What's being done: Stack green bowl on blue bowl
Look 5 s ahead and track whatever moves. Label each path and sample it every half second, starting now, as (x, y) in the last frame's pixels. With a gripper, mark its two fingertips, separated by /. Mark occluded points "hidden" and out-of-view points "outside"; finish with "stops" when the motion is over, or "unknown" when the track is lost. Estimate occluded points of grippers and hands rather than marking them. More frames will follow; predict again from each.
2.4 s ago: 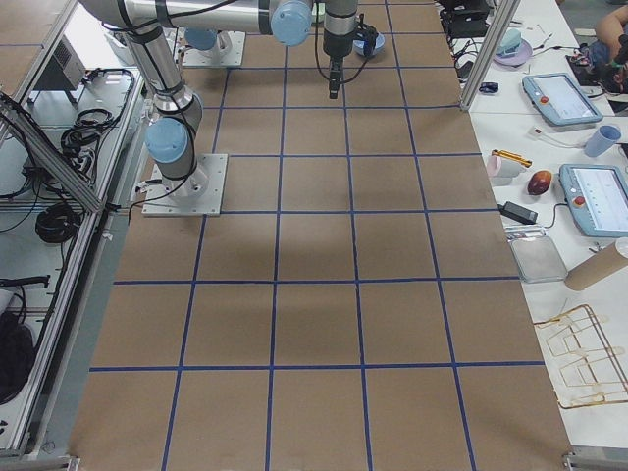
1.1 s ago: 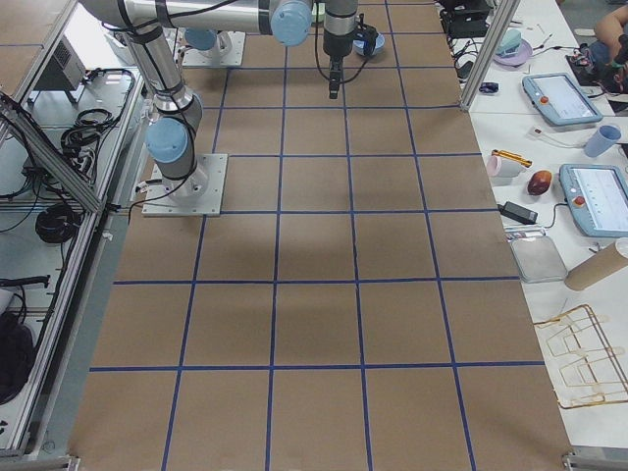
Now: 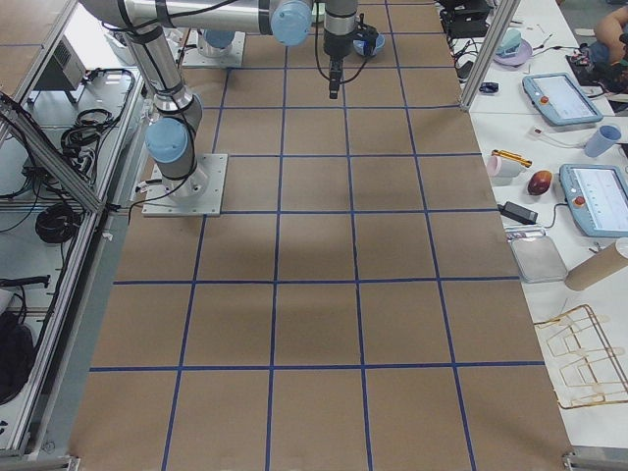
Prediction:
robot's left gripper: outside outside outside outside/(308, 0) (306, 4)/(307, 10) (305, 9)/(306, 14) (305, 12)/(305, 16) (305, 15)/(305, 16) (306, 13)/(306, 14) (307, 12)/(307, 12) (308, 8)/(308, 9)

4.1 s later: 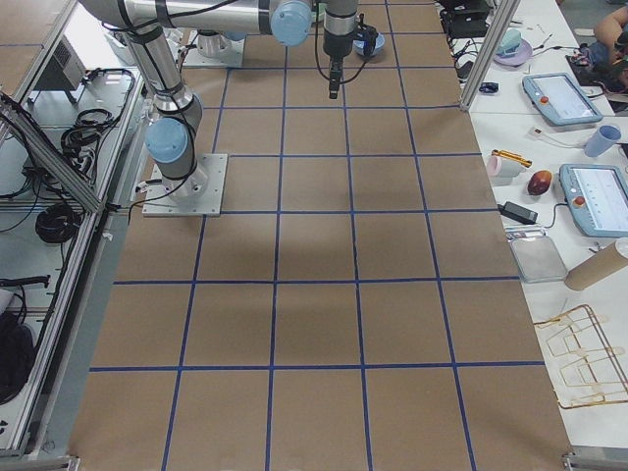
green bowl: (317, 12) hidden hidden hidden hidden hidden (363, 5) (370, 14) (373, 22) (372, 29) (370, 35)
robot's left gripper: (306, 13)/(306, 14) (307, 11)/(307, 12) (308, 7)/(308, 8) outside outside (343, 6)/(344, 6) (355, 15)/(355, 15) (361, 22)/(361, 23) stops

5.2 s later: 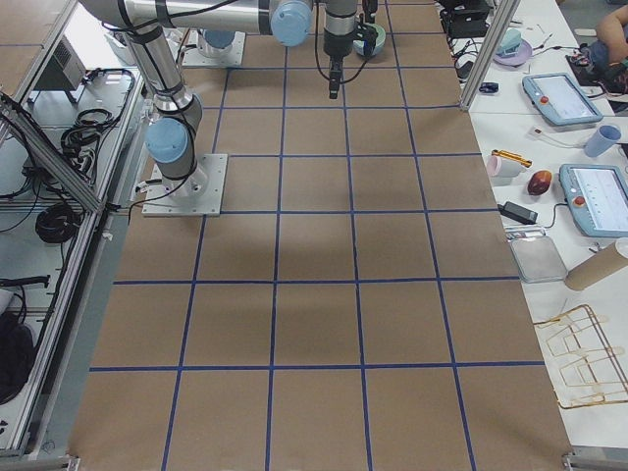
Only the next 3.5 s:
robot's left gripper: (360, 23)/(364, 24) (360, 9)/(364, 14) outside/(354, 3) outside outside stops

